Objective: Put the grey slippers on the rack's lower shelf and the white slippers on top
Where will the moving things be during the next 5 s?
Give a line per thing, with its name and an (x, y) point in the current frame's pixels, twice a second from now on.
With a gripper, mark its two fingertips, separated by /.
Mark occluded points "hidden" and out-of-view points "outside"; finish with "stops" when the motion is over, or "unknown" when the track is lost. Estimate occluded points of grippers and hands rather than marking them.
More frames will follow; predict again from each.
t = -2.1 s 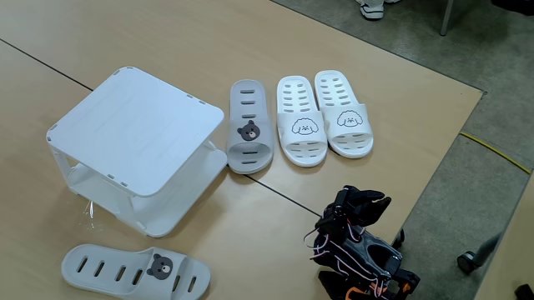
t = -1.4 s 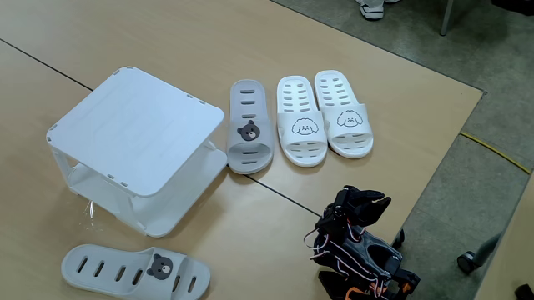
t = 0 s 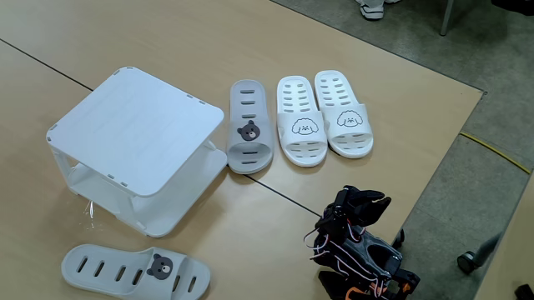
grey bear slipper: (136, 273) (136, 273) (136, 273) (136, 273) (136, 273) (136, 273) (135, 273) (139, 270) (162, 251) (185, 232) (196, 214)
gripper: (389, 195)/(388, 195) (389, 195)/(388, 195) (389, 195)/(388, 195) (368, 181)/(367, 180) (230, 187)/(230, 188) (193, 269)/(194, 276) (166, 267)/(168, 279) (149, 264)/(151, 276) (150, 257)/(150, 257) (210, 231)/(210, 232) (207, 198)/(207, 199)

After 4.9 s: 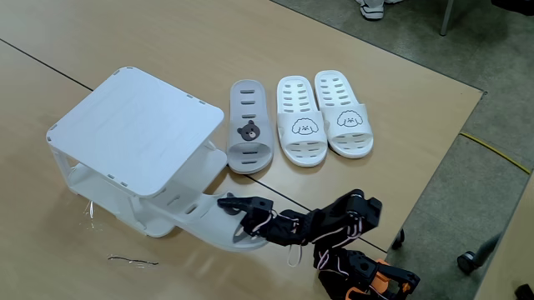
grey bear slipper: (204, 217) (166, 202) (129, 187) stops
grey bear slipper: (249, 127) (249, 127) (249, 127) (249, 127) (249, 127) (249, 127) (249, 127) (249, 127) (251, 125) (259, 112) (252, 149)
gripper: (216, 200)/(216, 201) (163, 187)/(163, 188) (135, 172)/(135, 173) (130, 181)/(132, 196) (156, 184)/(159, 200) (220, 199)/(220, 199) (256, 144)/(253, 152) (247, 132)/(242, 142) (247, 112)/(244, 122) (259, 103)/(259, 103) (275, 143)/(275, 143)

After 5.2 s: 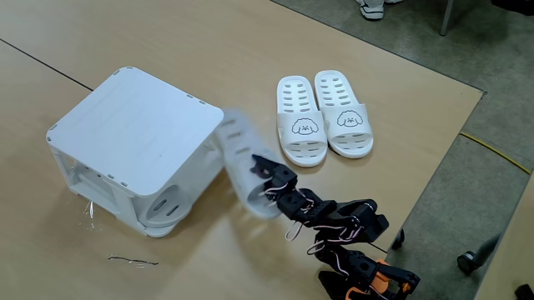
grey bear slipper: (249, 163) (212, 171) (179, 165) (167, 152) (173, 156) stops
white puppy slipper: (300, 122) (300, 122) (300, 122) (300, 122) (300, 122) (300, 122) (300, 122) (300, 122) (300, 116) (320, 67) (248, 89)
gripper: (250, 156)/(250, 157) (219, 180)/(219, 180) (180, 148)/(180, 148) (173, 139)/(172, 150) (213, 153)/(213, 166) (257, 158)/(257, 158) (311, 141)/(310, 143) (305, 117)/(300, 127) (305, 105)/(304, 106) (327, 55)/(327, 55) (274, 57)/(274, 57)

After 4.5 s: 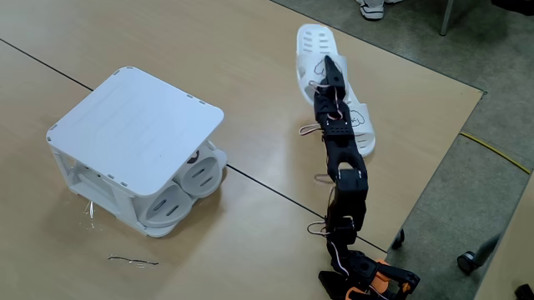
white puppy slipper: (320, 67) (248, 89) (176, 112) (104, 134) (110, 137) (114, 140) stops
white puppy slipper: (345, 114) (345, 114) (345, 114) (345, 114) (345, 114) (345, 114) (345, 114) (345, 114) (345, 114) (345, 114) (340, 103)
gripper: (327, 55)/(327, 55) (274, 57)/(274, 57) (171, 136)/(171, 136) (123, 118)/(123, 118) (125, 122)/(126, 135) (136, 127)/(139, 143) (215, 98)/(214, 103) (267, 146)/(265, 148) (355, 141)/(354, 142) (360, 117)/(355, 125) (338, 95)/(337, 96)

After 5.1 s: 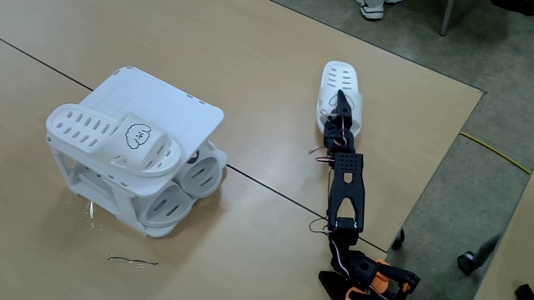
white puppy slipper: (339, 101) (338, 42) (241, 63) (160, 77) (156, 101) (157, 103) (163, 108) (169, 112) stops
gripper: (340, 89)/(340, 90) (337, 30)/(337, 30) (246, 56)/(245, 57) (178, 65)/(177, 66) (162, 88)/(162, 89) (163, 97)/(165, 115) (177, 103)/(178, 115) (200, 114)/(201, 127) (257, 102)/(257, 102) (318, 146)/(318, 146) (384, 195)/(384, 195)

